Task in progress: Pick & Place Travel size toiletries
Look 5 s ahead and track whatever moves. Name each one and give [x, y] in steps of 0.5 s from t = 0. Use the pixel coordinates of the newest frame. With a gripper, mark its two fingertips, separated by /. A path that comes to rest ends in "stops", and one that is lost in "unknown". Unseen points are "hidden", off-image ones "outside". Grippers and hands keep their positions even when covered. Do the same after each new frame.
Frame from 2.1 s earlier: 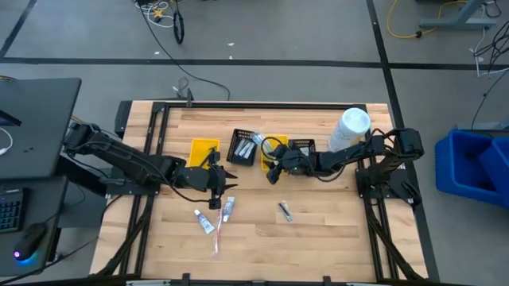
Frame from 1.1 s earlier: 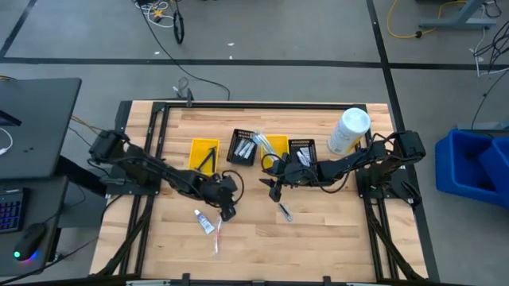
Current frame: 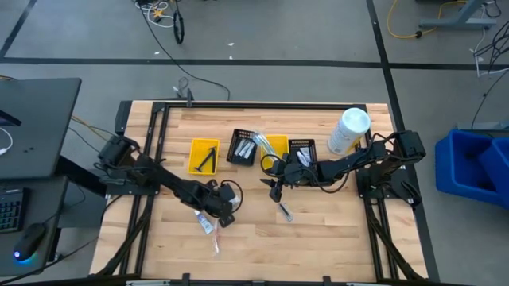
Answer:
small toothpaste tube: hidden hidden hidden [243, 204] hidden hidden [260, 188] [264, 187] [269, 186] [286, 169] [308, 147]
robot's left gripper: [229, 202]/[231, 208] [244, 199]/[246, 203] [237, 197]/[238, 207] [237, 201]/[238, 208] [246, 197]/[246, 199] [257, 189]/[257, 191] [259, 187]/[260, 189] [259, 185]/[260, 190] stops
robot's right gripper: [261, 180]/[264, 172] [261, 194]/[261, 185] [261, 195]/[261, 187] [262, 196]/[261, 187] [262, 197]/[262, 188] [261, 193]/[263, 184] [261, 187]/[262, 184] [262, 187]/[262, 185] [266, 188]/[266, 187] [293, 176]/[294, 175] [310, 149]/[311, 148]

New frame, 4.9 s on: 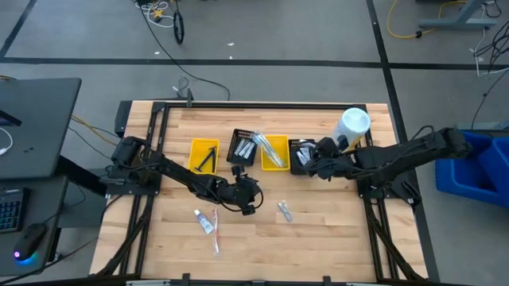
small toothpaste tube: [308, 146] [307, 152] [307, 156] hidden hidden [307, 156] stops
robot's left gripper: [258, 182]/[260, 190] [258, 182]/[260, 190] [258, 182]/[260, 190] [251, 178]/[253, 188] [233, 179]/[233, 189] [227, 197]/[226, 206] [221, 209]/[218, 217] [223, 215]/[219, 224] [226, 211]/[223, 220] [233, 202]/[231, 211] [238, 195]/[237, 205]
robot's right gripper: [311, 146]/[312, 146] [308, 153]/[310, 152] [304, 152]/[308, 148] [285, 166]/[289, 156] [285, 185]/[287, 174] [284, 208]/[285, 196] [283, 211]/[284, 201] [283, 211]/[283, 201] [287, 217]/[289, 206] [285, 217]/[287, 208] [285, 213]/[285, 210]

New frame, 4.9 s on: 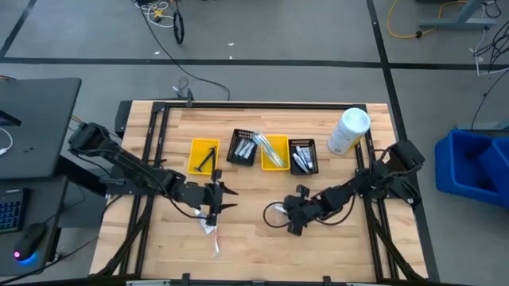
metal nail clipper: [282, 209] [264, 193] [250, 181] [248, 179] [247, 177] [244, 168] [242, 157] hidden hidden [243, 149] [243, 149]
robot's left gripper: [238, 195]/[237, 205] [238, 192]/[239, 202] [240, 180]/[243, 186] [241, 175]/[245, 180] [245, 177]/[246, 180] [245, 176]/[246, 177] [238, 163]/[239, 164] [239, 148]/[240, 149] [239, 146]/[242, 149] [241, 151]/[245, 156] [254, 173]/[257, 178]
robot's right gripper: [285, 214]/[286, 209] [270, 201]/[270, 197] [254, 182]/[255, 179] [254, 182]/[254, 178] [252, 179]/[253, 175] [252, 179]/[252, 175] [257, 178]/[260, 168] [258, 179]/[262, 167] [258, 181]/[261, 170] [257, 189]/[259, 176] [258, 190]/[261, 178]

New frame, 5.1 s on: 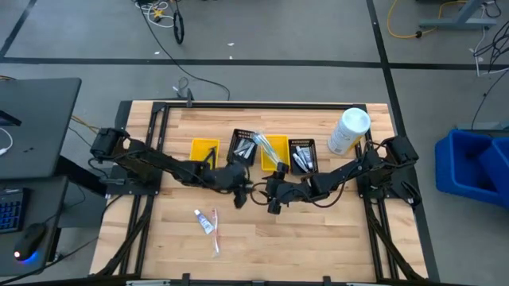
wrapped red toothbrush: [216, 233] [216, 233] [216, 233] [216, 232] [216, 228] [214, 221] [224, 211] [237, 199] [248, 188] [252, 185] [253, 184]
robot's left gripper: [253, 181]/[256, 187] [224, 206]/[231, 211] [211, 215]/[220, 219] [212, 215]/[221, 218] [213, 210]/[219, 213] [216, 206]/[221, 207] [228, 198]/[232, 200] [245, 186]/[248, 189] [252, 178]/[256, 182] stops
robot's right gripper: [259, 190]/[262, 178] [262, 189]/[265, 180] [262, 186]/[264, 178] [261, 183]/[263, 175] [261, 182]/[263, 176] [261, 183]/[263, 175] [260, 186]/[261, 178] [258, 195]/[262, 185] [250, 191]/[254, 183] [250, 186]/[253, 181] [251, 183]/[251, 183]

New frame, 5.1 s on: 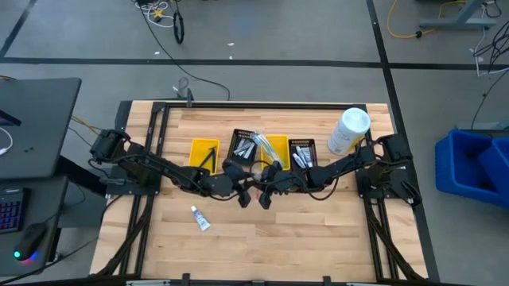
wrapped red toothbrush: [253, 184] [269, 154] [272, 142] stops
robot's left gripper: [255, 175]/[258, 181] [254, 174]/[258, 182] [254, 172]/[258, 180] [254, 172]/[258, 180] [254, 174]/[258, 182] [251, 188]/[252, 197] [211, 206]/[208, 215] [200, 208]/[195, 217] [200, 209]/[195, 217] [204, 209]/[197, 218] [208, 209]/[203, 218]
robot's right gripper: [252, 183]/[252, 183] [267, 163]/[267, 162] [271, 143]/[272, 143] [271, 148]/[272, 147] [269, 149]/[274, 141] [266, 170]/[269, 160] [267, 179]/[269, 171] stops

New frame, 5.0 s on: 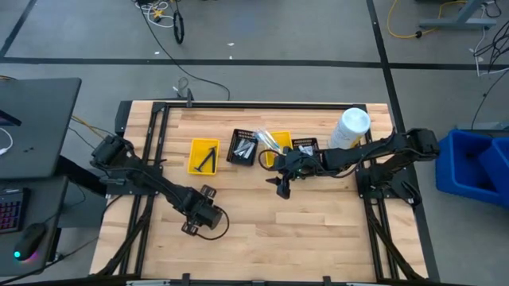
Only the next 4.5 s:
small toothpaste tube: hidden [227, 214] [244, 202] [244, 198] [247, 198] [247, 198] [247, 198] [258, 191] [283, 176] [300, 157]
robot's left gripper: [208, 209]/[203, 218] [219, 210]/[217, 215] [243, 196]/[242, 202] [244, 193]/[244, 198] stops
robot's right gripper: [267, 180]/[268, 171] [259, 191]/[260, 180] [252, 206]/[253, 194] [252, 205]/[252, 190] [253, 205]/[253, 190] [256, 204]/[256, 191] [255, 201]/[255, 195] [255, 198]/[255, 197] [283, 186]/[283, 186] [312, 158]/[312, 158]

